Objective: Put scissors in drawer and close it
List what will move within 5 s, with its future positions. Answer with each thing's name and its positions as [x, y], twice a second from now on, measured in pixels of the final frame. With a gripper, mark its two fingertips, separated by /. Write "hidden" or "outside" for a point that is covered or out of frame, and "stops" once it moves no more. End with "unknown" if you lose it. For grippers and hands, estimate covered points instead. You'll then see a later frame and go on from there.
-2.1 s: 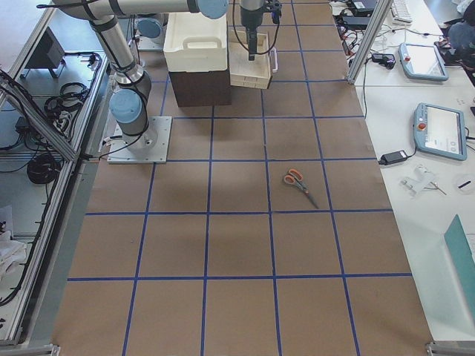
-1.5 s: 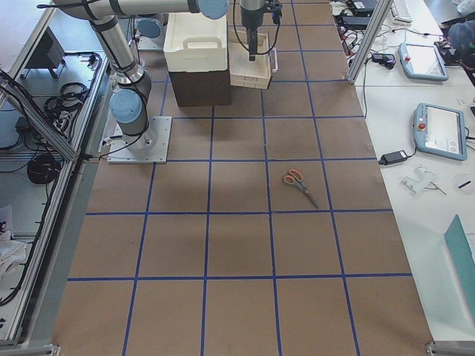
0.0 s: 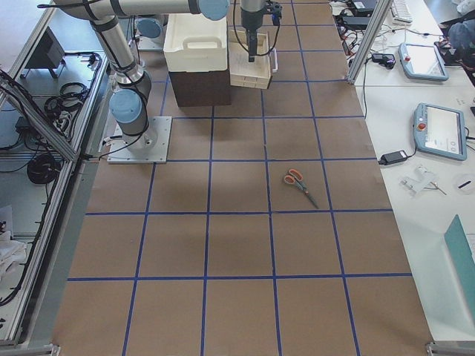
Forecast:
robot's right gripper: [250, 46]/[251, 61] [251, 46]/[253, 62] [252, 47]/[253, 63] [253, 52]/[255, 67] [255, 72]/[262, 88] [261, 91]/[275, 106] [262, 118]/[282, 130] [273, 140]/[295, 147] [280, 163]/[303, 164] [284, 176]/[306, 172] [290, 184]/[309, 176]

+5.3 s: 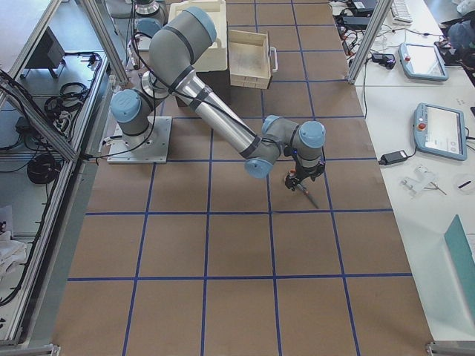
orange-handled scissors: [300, 186] [300, 186] [300, 186] [300, 187] [303, 182] [298, 150] [287, 105] [275, 73] [263, 57] [255, 52] [252, 56]
robot's right gripper: [293, 189]/[312, 180] [292, 191]/[310, 182] [292, 191]/[309, 184] [297, 190]/[304, 186] [301, 187]/[307, 184] [303, 155]/[309, 152] [289, 107]/[296, 105] [271, 69]/[278, 68] [257, 52]/[264, 51] [249, 50]/[255, 50] [247, 54]/[253, 55]

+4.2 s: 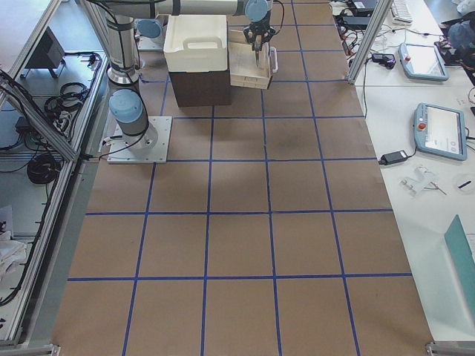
orange-handled scissors: [257, 50] [254, 54] [251, 58] stops
robot's left gripper: outside outside outside outside outside outside outside outside/[281, 1] [290, 17]/[291, 28] [292, 35]/[293, 46] [288, 47]/[288, 59]
robot's right gripper: [253, 50]/[260, 50] [248, 51]/[254, 52] [246, 56]/[252, 57] [243, 50]/[258, 53] [255, 38]/[271, 44] [277, 50]/[287, 63] [280, 60]/[287, 72] [278, 56]/[283, 69] [269, 53]/[271, 66] stops

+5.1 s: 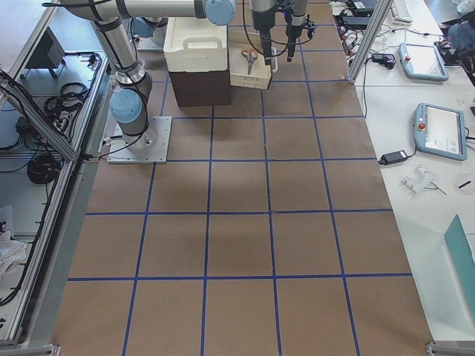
orange-handled scissors: [249, 59] [249, 59] [249, 59] [249, 59] [247, 59] [245, 58] [240, 57] [236, 56] [234, 56] stops
wooden drawer with white handle: [250, 59] [250, 59] [250, 59] [250, 59] [248, 59] [245, 58] [241, 57] [237, 57] [236, 57] stops
robot's left gripper: [288, 48]/[288, 59] [285, 51]/[284, 62] [280, 50]/[280, 60] [279, 48]/[278, 58] [276, 46]/[276, 56] [274, 44]/[273, 54] [268, 41]/[268, 51] [264, 39]/[263, 50] [261, 38]/[260, 48] [257, 36]/[257, 47] [254, 34]/[253, 45]
robot's right gripper: [266, 50]/[268, 64] [266, 51]/[268, 64] [266, 51]/[268, 65] [266, 51]/[268, 65] [266, 52]/[268, 65] [263, 46]/[265, 61] [259, 44]/[260, 60] stops

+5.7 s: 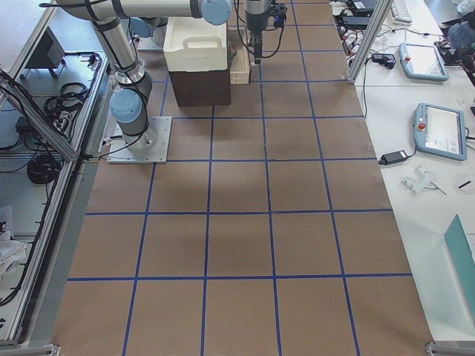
wooden drawer with white handle: [231, 56] [227, 56] [224, 56] [220, 56] [217, 56] [215, 56] stops
robot's left gripper: [250, 34]/[249, 45] [247, 33]/[246, 44] [243, 31]/[242, 42] [239, 32]/[239, 43] [236, 31]/[235, 42] [233, 29]/[233, 41] [230, 28]/[230, 40] [229, 27]/[229, 39] [231, 25]/[232, 37] [243, 7]/[244, 18] outside

